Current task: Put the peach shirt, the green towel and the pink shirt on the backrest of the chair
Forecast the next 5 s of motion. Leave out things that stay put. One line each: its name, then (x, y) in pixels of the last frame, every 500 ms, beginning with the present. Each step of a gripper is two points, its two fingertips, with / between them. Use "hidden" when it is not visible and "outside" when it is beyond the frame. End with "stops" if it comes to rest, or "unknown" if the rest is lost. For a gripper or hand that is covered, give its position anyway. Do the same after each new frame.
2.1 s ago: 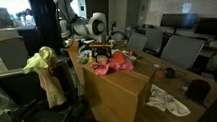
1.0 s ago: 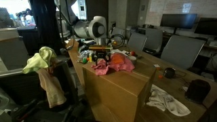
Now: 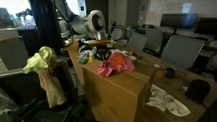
pink shirt: (115, 64) (109, 62) (96, 57) (82, 44) (68, 38) (58, 36) (49, 35) (44, 37) (39, 37) (32, 38) (28, 39)
gripper: (105, 65)/(104, 65) (102, 54)/(101, 54) (90, 35)/(89, 36) (74, 18)/(73, 19) (59, 6)/(58, 8) (47, 1)/(45, 3) (33, 3)/(31, 4) (29, 3)/(27, 4) (20, 8)/(18, 9) (12, 11)/(10, 12) (4, 9)/(2, 10)

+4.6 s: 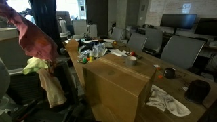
pink shirt: (31, 38) (27, 39) (24, 39) (23, 40) (21, 41) (15, 40) (14, 41) (14, 41) (14, 41) (16, 43) (17, 45)
gripper: (11, 11)/(9, 12) (1, 9)/outside outside outside outside outside outside outside outside (1, 19)/outside (3, 22)/(1, 22)

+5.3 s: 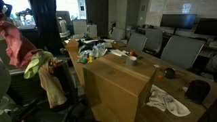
pink shirt: (18, 46) (19, 48) (22, 51) (24, 53) (26, 55) (29, 57) (31, 58) (31, 59) (32, 59) (32, 59) (34, 60)
gripper: (6, 25)/(4, 25) (11, 32)/(9, 33) (21, 39)/(18, 39) (25, 43)/(23, 43) (31, 45)/(28, 45) (38, 48)/(36, 48) (42, 51)/(40, 52) (44, 52)/(42, 53) (50, 51)/(41, 53) (53, 48)/(36, 52) (51, 40)/(34, 45)

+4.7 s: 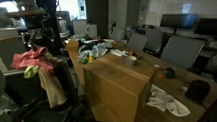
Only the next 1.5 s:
pink shirt: (33, 59) (34, 60) (36, 61) (37, 61)
gripper: (53, 46)/(36, 51) (51, 37)/(33, 42) (60, 30)/(44, 36) (72, 32)/(55, 36)

